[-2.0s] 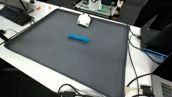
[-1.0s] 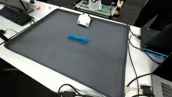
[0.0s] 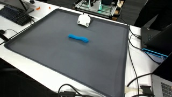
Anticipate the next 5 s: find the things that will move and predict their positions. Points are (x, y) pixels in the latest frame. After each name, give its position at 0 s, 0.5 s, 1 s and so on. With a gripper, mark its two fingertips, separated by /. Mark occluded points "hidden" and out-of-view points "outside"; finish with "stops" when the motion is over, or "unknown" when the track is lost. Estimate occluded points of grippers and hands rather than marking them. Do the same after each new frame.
white dough scraper: (84, 20) (84, 20) (84, 20) (84, 20) (84, 20) (84, 20) (83, 20) (83, 21) (82, 21) (82, 20) (85, 16)
gripper: (88, 2)/(92, 6) (87, 2)/(91, 6) (87, 7)/(88, 11) (87, 11)/(87, 16) (86, 14)/(86, 20) (85, 18)/(83, 23) (84, 19)/(82, 24) (83, 21)/(81, 24) (82, 23)/(82, 23) (82, 22)/(82, 22) (84, 18)/(84, 18)

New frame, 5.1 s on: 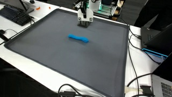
white dough scraper: (85, 15) (90, 19) (94, 23) (94, 26) (93, 26) (91, 29) (88, 33) (84, 36) (84, 38) stops
gripper: (85, 18)/(85, 18) (92, 19)/(93, 19) (95, 25)/(95, 25) (94, 27)/(94, 28) (94, 27)/(94, 28) (92, 29)/(93, 29) (88, 33)/(88, 34) (85, 37)/(85, 37) (84, 38)/(85, 38) stops

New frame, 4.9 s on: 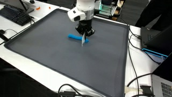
white dough scraper: (84, 39) (85, 39) (88, 39) (87, 38) (82, 36) (80, 36) (80, 37) (81, 37) (82, 37) (83, 37) (85, 37)
small blue dough piece: (87, 41) (88, 40) (92, 41) stops
small blue dough piece: (84, 39) (84, 39) (84, 39) (84, 39) (84, 39) (84, 39) (84, 39) (84, 39) (85, 39) (87, 39) (89, 40)
gripper: (85, 39)/(85, 39) (86, 38)/(87, 38) (91, 38)/(91, 39) (88, 38)/(88, 38) (83, 36)/(83, 36) (81, 36)/(82, 36) (81, 36)/(82, 37) (82, 37)/(82, 37) (83, 37)/(83, 37) (85, 37)/(86, 37) (87, 37)/(87, 37)

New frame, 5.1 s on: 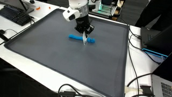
white dough scraper: (85, 37) (82, 37) (80, 36) (78, 36) (79, 36) (79, 37) (80, 37) (79, 36) (76, 35) (74, 35) (74, 35)
gripper: (86, 37)/(86, 37) (81, 36)/(82, 36) (78, 35)/(78, 35) (79, 36)/(79, 36) (80, 36)/(80, 36) (81, 36)/(82, 37) (82, 36)/(82, 37) (81, 36)/(81, 36) (77, 35)/(78, 35) (74, 34)/(75, 34) (75, 35)/(76, 35)

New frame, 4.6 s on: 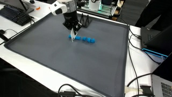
white dough scraper: (74, 34) (75, 35) (75, 35) (76, 35) (76, 34) (75, 30) (74, 24) (76, 19) (79, 16) (81, 17) (83, 17)
gripper: (75, 34)/(75, 34) (76, 35)/(76, 35) (77, 35)/(77, 35) (77, 35)/(77, 35) (78, 33)/(78, 33) (76, 31)/(76, 31) (74, 26)/(75, 26) (77, 20)/(77, 20) (80, 19)/(80, 19) (82, 20)/(82, 20) (83, 20)/(83, 20)

